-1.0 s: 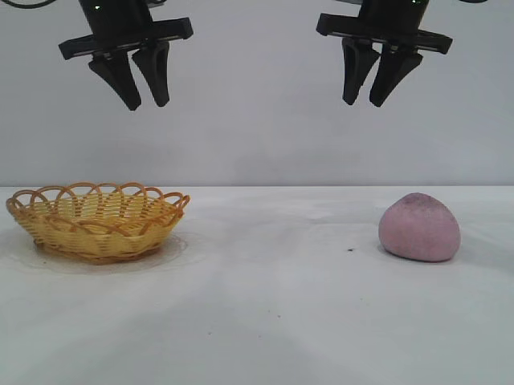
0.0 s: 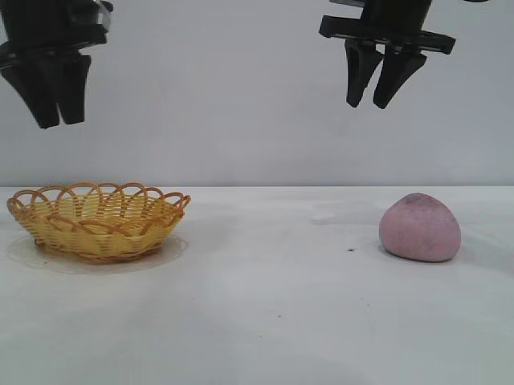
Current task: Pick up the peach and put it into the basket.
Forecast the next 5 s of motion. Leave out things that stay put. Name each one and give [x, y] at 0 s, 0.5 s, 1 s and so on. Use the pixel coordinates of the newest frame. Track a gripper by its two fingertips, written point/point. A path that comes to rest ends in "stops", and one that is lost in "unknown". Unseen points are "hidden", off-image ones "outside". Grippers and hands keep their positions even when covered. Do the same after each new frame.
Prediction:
yellow wicker basket: [98, 222] [98, 222] [121, 221] [214, 213] [235, 227] [239, 231] stops
left gripper: [49, 126]/[74, 122] [34, 183]/[59, 180] [57, 207]/[70, 206] [129, 218]/[144, 206] [140, 230]/[160, 217] [103, 187]/[152, 163] outside outside outside outside outside
right gripper: [353, 105]/[381, 107] [353, 105]/[381, 107] [354, 106]/[381, 107] [365, 110]/[392, 111] [364, 109]/[391, 111] [362, 109]/[390, 111] [360, 108]/[387, 111] [359, 108]/[386, 111] [355, 111]/[382, 115] [364, 140]/[394, 143] [384, 166]/[415, 170]

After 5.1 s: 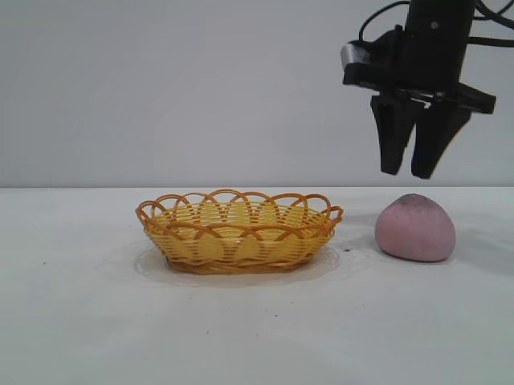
pink peach: [418, 229] [397, 202] [263, 130] [248, 209] [237, 219] stops
right gripper: [390, 172]/[421, 176] [395, 182]/[409, 176] [267, 113]/[284, 108] [246, 186]/[270, 186] [315, 133]/[351, 137] [504, 127]/[512, 130] [508, 55]/[512, 58] outside outside outside outside

